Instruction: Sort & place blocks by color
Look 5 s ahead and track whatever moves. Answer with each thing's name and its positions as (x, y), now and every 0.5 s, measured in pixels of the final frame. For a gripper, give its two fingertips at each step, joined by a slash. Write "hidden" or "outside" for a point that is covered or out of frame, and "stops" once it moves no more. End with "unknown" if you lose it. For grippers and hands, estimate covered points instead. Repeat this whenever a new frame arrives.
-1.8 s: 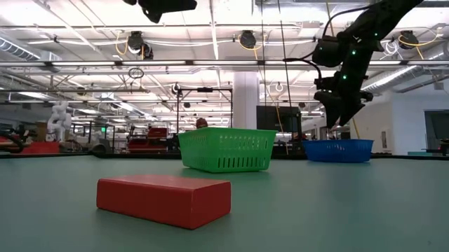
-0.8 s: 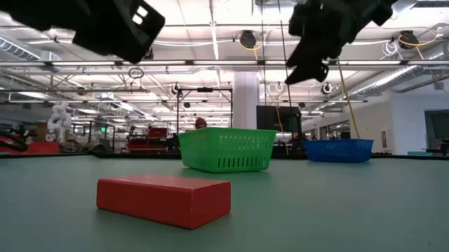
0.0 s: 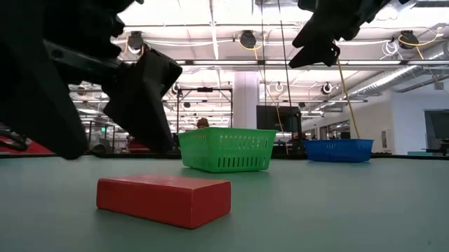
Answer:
red rectangular block: (164, 200) (168, 198) (202, 124) (233, 35) (224, 29) (224, 25) (225, 27) (233, 27) (236, 30) (247, 55) (286, 93)
robot's left gripper: (166, 152)/(82, 155) (172, 198)/(116, 217) (210, 123)/(194, 124) (221, 20)/(222, 30) (223, 24)/(225, 36) (224, 20)/(225, 32) (225, 22)/(226, 33) (231, 21)/(234, 32) (233, 21)/(235, 31) (221, 11)/(232, 37) (243, 44)/(253, 39)
robot's right gripper: (294, 47)/(292, 66) (298, 67)/(296, 84) (309, 10)/(289, 39) (278, 7)/(276, 31) (247, 7)/(248, 35) (242, 14)/(243, 37) (242, 18)/(243, 38) (242, 20)/(243, 37) (242, 24)/(242, 29) (244, 52)/(246, 55) (286, 95)/(289, 94)

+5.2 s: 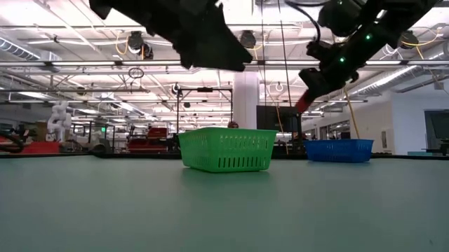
red rectangular block: (307, 100) (340, 127) (350, 144) stops
robot's left gripper: (245, 67)/(251, 60) (224, 51)/(225, 49) (222, 42)/(222, 42) (193, 18)/(193, 18) (185, 12)/(185, 12) (184, 10)/(184, 10) (185, 8)/(185, 8) outside (158, 14)/(158, 13) (138, 29)/(138, 29) (134, 49)/(134, 49)
robot's right gripper: (305, 98)/(307, 98) (337, 123)/(340, 123) (339, 123)/(344, 122) (333, 120)/(346, 118) (349, 130)/(361, 129) (350, 133)/(360, 132) (338, 134)/(348, 134) (310, 117)/(315, 121) (302, 87)/(301, 93) (318, 72)/(318, 72) (335, 79)/(335, 79)

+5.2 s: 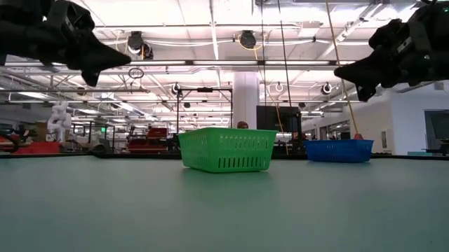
robot's left gripper: (131, 59)/(131, 59) (120, 55)/(120, 55) (109, 54)/(109, 54) (107, 58)/(106, 58) stops
robot's right gripper: (336, 77)/(336, 77) (341, 77)/(341, 77) (346, 79)/(346, 79) (350, 78)/(350, 78) (343, 82)/(343, 82) stops

